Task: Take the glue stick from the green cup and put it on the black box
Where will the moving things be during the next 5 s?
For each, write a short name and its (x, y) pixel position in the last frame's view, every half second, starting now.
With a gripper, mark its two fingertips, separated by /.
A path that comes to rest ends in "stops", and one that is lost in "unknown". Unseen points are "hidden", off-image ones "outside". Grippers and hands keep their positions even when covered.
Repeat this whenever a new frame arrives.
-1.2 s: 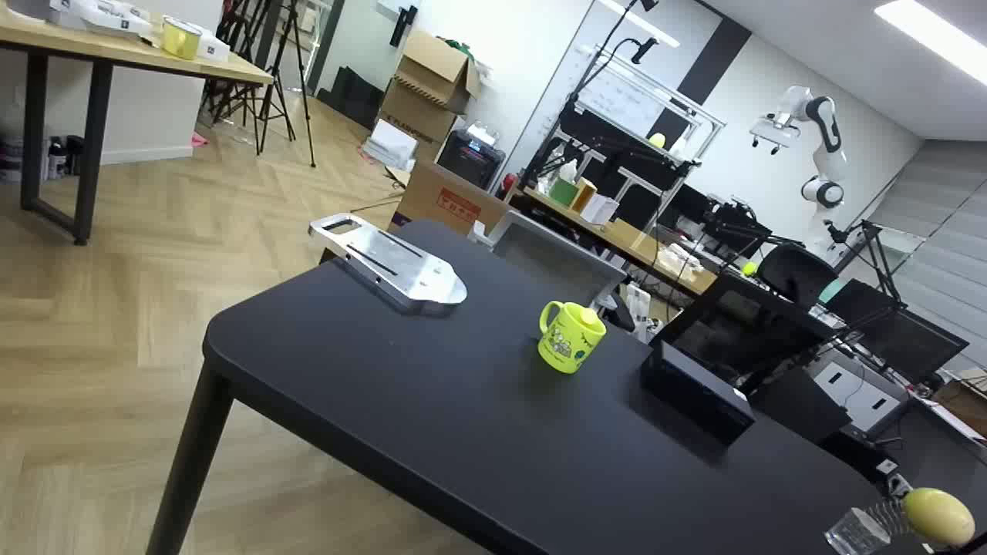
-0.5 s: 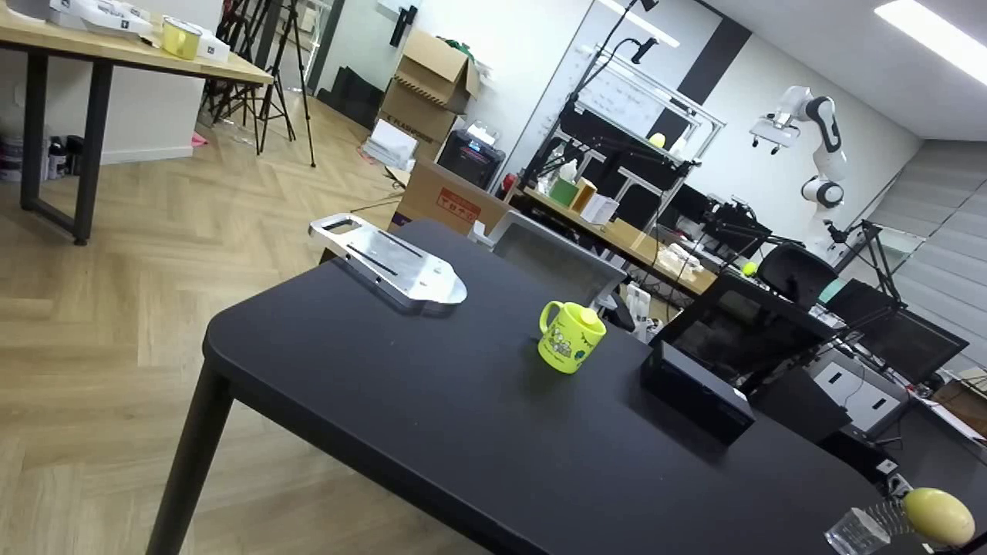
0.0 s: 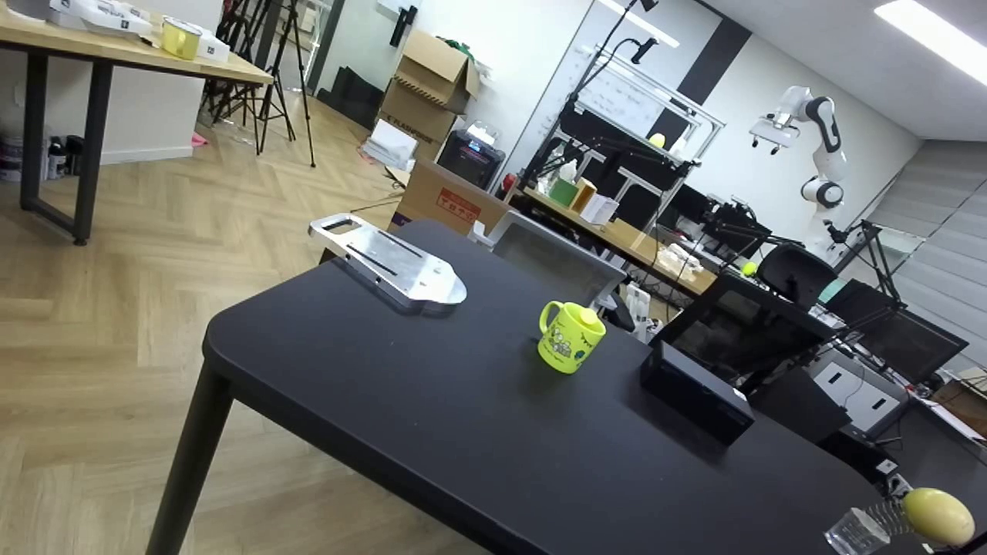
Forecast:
green and yellow glue stick: (572, 336) (572, 336) (572, 336) (572, 336) (572, 336) (572, 336) (572, 336) (572, 336) (573, 336) (590, 314) (643, 283)
gripper: outside (917, 319)/(853, 282) (837, 282)/(780, 243) (803, 280)/(750, 242) (793, 276)/(740, 241) (692, 275)/(644, 245) (639, 293)/(594, 264) (628, 318)/(584, 290) (603, 327)/(580, 311) (605, 305)/(589, 294) (671, 254)/(654, 243)

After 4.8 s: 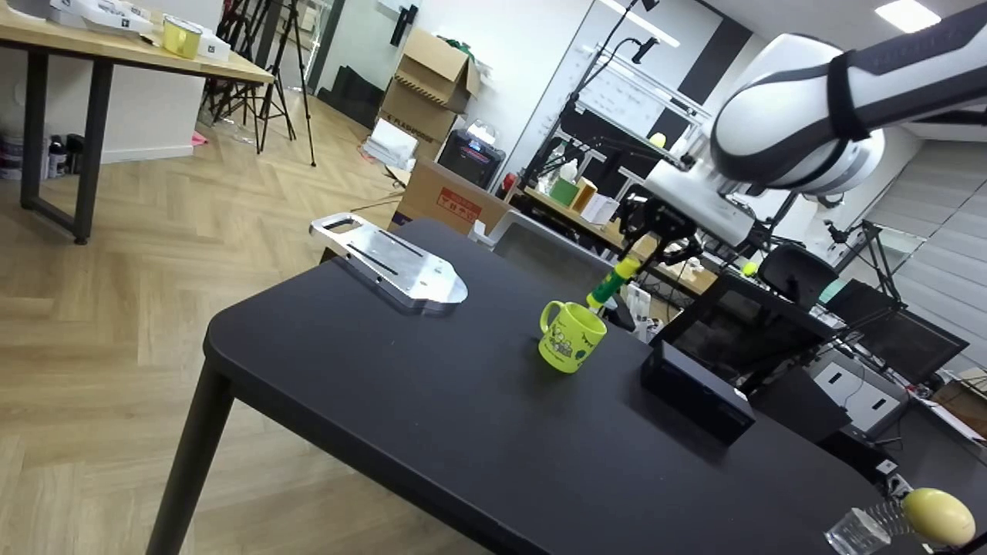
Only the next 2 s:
green and yellow glue stick: (611, 285) (688, 283) (711, 316) (708, 328) (706, 340)
gripper: (636, 271)/(620, 259) (717, 268)/(699, 259) (735, 301)/(719, 293) (738, 314)/(722, 307) (732, 328)/(717, 320)

